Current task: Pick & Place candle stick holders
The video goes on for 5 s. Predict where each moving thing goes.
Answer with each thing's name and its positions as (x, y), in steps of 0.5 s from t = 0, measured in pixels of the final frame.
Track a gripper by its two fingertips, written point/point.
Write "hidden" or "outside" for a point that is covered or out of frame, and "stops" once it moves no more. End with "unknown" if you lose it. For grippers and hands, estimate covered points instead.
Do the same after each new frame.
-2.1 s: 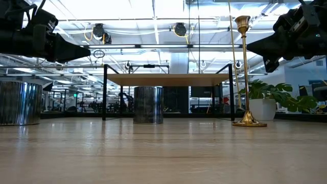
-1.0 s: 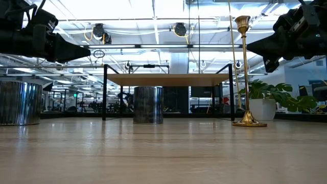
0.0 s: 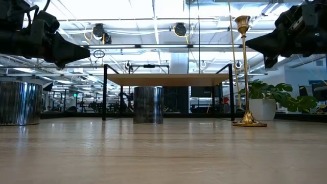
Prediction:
gold candlestick holder: (247, 72) (247, 72) (247, 72) (230, 47) (212, 23) (205, 31) (200, 47) (199, 51) stops
robot's left gripper: (90, 54)/(89, 51) (90, 51)/(89, 49) (90, 51)/(89, 49) (90, 51)/(89, 49) (90, 49)/(89, 47) (90, 49)/(89, 46) (90, 50)/(89, 47) (90, 55)/(89, 52) (90, 55)/(89, 52) (89, 53)/(86, 49) (88, 41)/(85, 37)
robot's right gripper: (247, 45)/(247, 45) (252, 46)/(246, 50) (250, 43)/(240, 50) (240, 38)/(239, 39) outside outside (196, 34)/(196, 34) (198, 37)/(199, 38) (197, 38)/(201, 39) (215, 23)/(216, 26) outside/(276, 7)

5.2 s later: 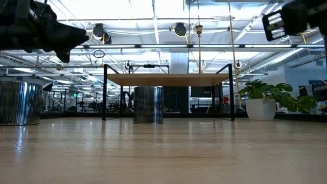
gold candlestick holder: hidden hidden hidden hidden hidden (192, 9) (163, 22) (166, 44) (167, 50) stops
robot's left gripper: (88, 37)/(85, 32) (88, 33)/(85, 28) (88, 34)/(85, 28) (88, 33)/(85, 28) (89, 32)/(87, 27) (89, 30)/(87, 25) (89, 31)/(87, 26) (90, 38)/(88, 34) (90, 40)/(88, 36) (90, 41)/(88, 37) (90, 44)/(88, 41)
robot's right gripper: outside/(309, 4) outside outside outside outside outside (161, 6)/(162, 6) (168, 37)/(169, 37) (169, 43)/(170, 43) (167, 44)/(171, 45) (168, 47)/(173, 48)

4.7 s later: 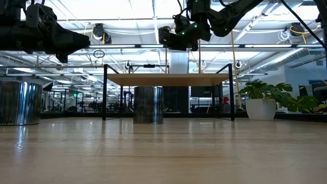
robot's left gripper: (90, 42)/(88, 38) (90, 48)/(87, 45) (77, 49)/(75, 46) (46, 58)/(36, 55) (52, 24)/(42, 20) outside outside outside outside outside (107, 8)/(107, 7)
robot's right gripper: (167, 43)/(171, 44) (171, 46)/(175, 46) (184, 23)/(186, 26) (189, 4)/(188, 10) outside/(188, 4) outside/(188, 5) outside/(188, 5) outside/(188, 6) outside/(188, 5) outside/(188, 5) (187, 3)/(187, 9)

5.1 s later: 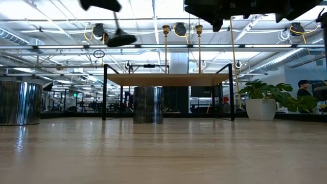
black candlestick holder: (116, 19) (133, 42) (134, 58) (132, 59) stops
robot's left gripper: (120, 10)/(120, 9) (136, 39)/(136, 39) (138, 59)/(138, 59) (135, 64)/(135, 63) (135, 63)/(136, 63) (134, 63)/(137, 63) (127, 55)/(131, 53) (112, 40)/(115, 37) (64, 49)/(65, 43) (32, 81)/(33, 78) (30, 85)/(28, 84)
robot's right gripper: (187, 4)/(187, 9) (187, 7)/(187, 12) (187, 7)/(187, 12) (187, 11)/(187, 16) stops

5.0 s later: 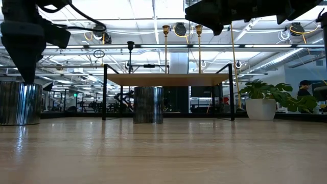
ribbed smoky glass candle holder: (16, 103) (17, 103) (32, 103) (97, 36) (129, 44) (128, 59) (126, 62) stops
robot's left gripper: (30, 85)/(28, 84) (26, 93)/(18, 92) (26, 92)/(25, 92) (89, 9)/(89, 9) (126, 34)/(126, 34) (126, 55)/(126, 55) (127, 55)/(127, 55) (128, 55)/(128, 55) (133, 53)/(132, 53) (137, 32)/(136, 32) (110, 2)/outside
robot's right gripper: (187, 12)/(187, 17) (187, 12)/(187, 17) (188, 13)/(188, 17) (187, 12)/(187, 17) (187, 10)/(187, 15) (188, 17)/(188, 22) (188, 17)/(188, 22) (188, 17)/(188, 22) (188, 18)/(188, 22) (189, 28)/(189, 31) (164, 26)/(165, 32)

